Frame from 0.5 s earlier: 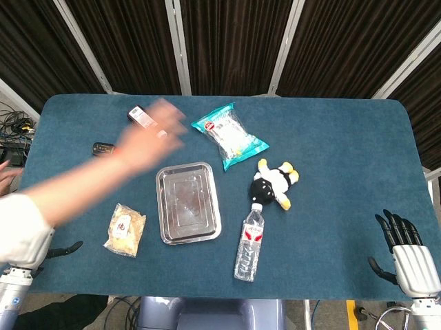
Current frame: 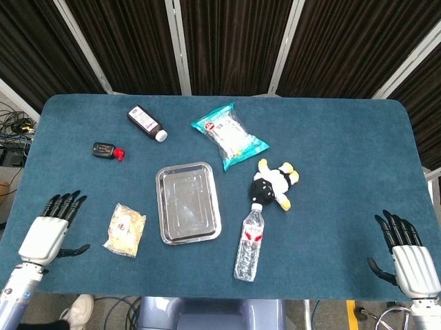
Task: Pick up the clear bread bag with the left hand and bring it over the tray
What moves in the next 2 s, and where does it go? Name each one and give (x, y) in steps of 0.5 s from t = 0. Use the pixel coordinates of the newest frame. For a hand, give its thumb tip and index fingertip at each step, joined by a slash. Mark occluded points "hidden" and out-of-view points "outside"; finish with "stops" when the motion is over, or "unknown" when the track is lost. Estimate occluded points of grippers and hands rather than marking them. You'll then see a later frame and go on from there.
clear bread bag: (125, 231) (126, 231) (124, 227) (139, 216) (167, 208)
left robot hand: (90, 246)/(86, 197) (110, 245)/(114, 205) (120, 240)/(119, 212) (133, 231)/(130, 203) (159, 223)/(161, 194)

